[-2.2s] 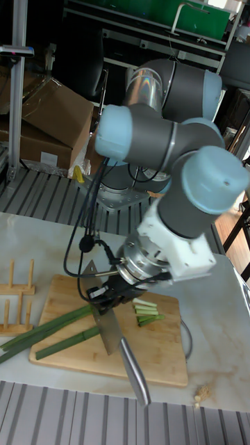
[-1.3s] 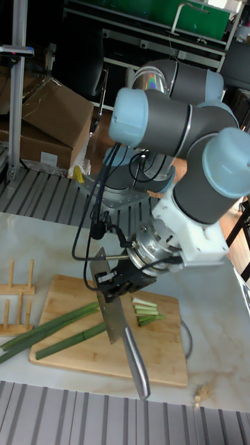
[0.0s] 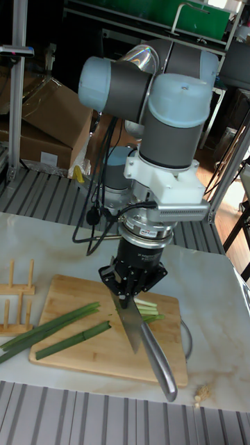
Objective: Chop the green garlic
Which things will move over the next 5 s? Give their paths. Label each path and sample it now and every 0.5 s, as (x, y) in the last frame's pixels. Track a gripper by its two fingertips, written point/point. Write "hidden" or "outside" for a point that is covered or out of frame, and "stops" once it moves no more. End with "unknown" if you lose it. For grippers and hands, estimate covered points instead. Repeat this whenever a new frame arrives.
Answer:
steel kitchen knife: (141, 330) (158, 340) (160, 342) (158, 342) (156, 342) (135, 335) (121, 334) (113, 340) (108, 342) (109, 342) (114, 344)
tapered green garlic leaf: (50, 325) (50, 325) (50, 325) (50, 325) (50, 325) (50, 325) (50, 325) (50, 325) (50, 325) (51, 324) (55, 323)
black two-finger gripper: (123, 307)/(127, 306) (140, 318)/(144, 317) (142, 320)/(146, 319) (141, 321)/(145, 319) (140, 321)/(144, 319) (117, 316)/(121, 314) (102, 317)/(106, 315) (93, 324)/(97, 322) (90, 326)/(94, 325) (92, 326)/(96, 325) (98, 328)/(102, 326)

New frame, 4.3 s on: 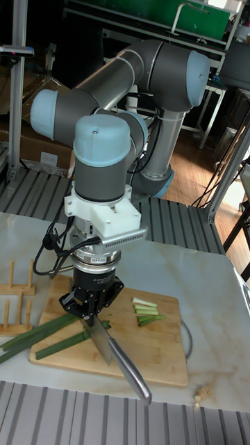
steel kitchen knife: (107, 341) (112, 343) (117, 346) (116, 345) (112, 342) (108, 339) (98, 333) (98, 337) (108, 351) (117, 366) (114, 366)
tapered green garlic leaf: (50, 325) (53, 323) (57, 322) (59, 321) (60, 321) stops
long green garlic leaf: (45, 334) (46, 334) (47, 334) (48, 335) (49, 336) stops
black two-finger gripper: (90, 326)/(94, 324) (96, 327)/(99, 326) (101, 329)/(105, 327) (101, 327)/(105, 325) (97, 323)/(101, 322) (93, 319)/(97, 318) (84, 313)/(88, 312) (83, 319)/(87, 318) (90, 334)/(94, 333) (97, 350)/(102, 348) (95, 350)/(99, 348)

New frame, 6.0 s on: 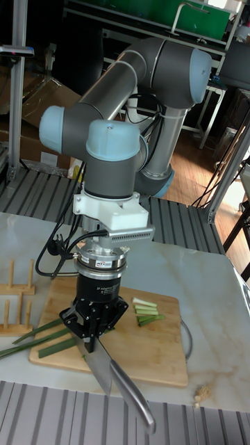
steel kitchen knife: (109, 366) (107, 364) (110, 363) (112, 361) (115, 360) (110, 360) (104, 360) (103, 361) (102, 361) (102, 361) (104, 360)
black two-finger gripper: (90, 352)/(94, 350) (89, 350)/(93, 348) (92, 349)/(96, 347) (95, 348)/(98, 346) (97, 346)/(101, 344) (92, 347)/(96, 345) (87, 348)/(91, 347) (86, 348)/(90, 347) (87, 348)/(90, 346) (87, 347)/(91, 346) (89, 346)/(93, 345)

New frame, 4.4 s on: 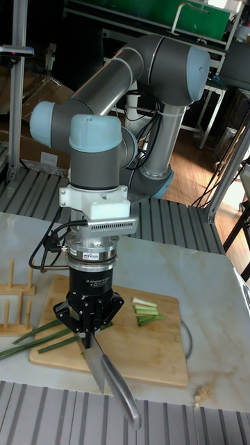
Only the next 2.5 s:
steel kitchen knife: (102, 361) (103, 360) (105, 359) (105, 358) (104, 357) (102, 356)
black two-finger gripper: (87, 348)/(91, 346) (89, 347)/(93, 345) (91, 345)/(95, 344) (91, 345)/(94, 343) (89, 344)/(93, 342) (87, 342)/(91, 340)

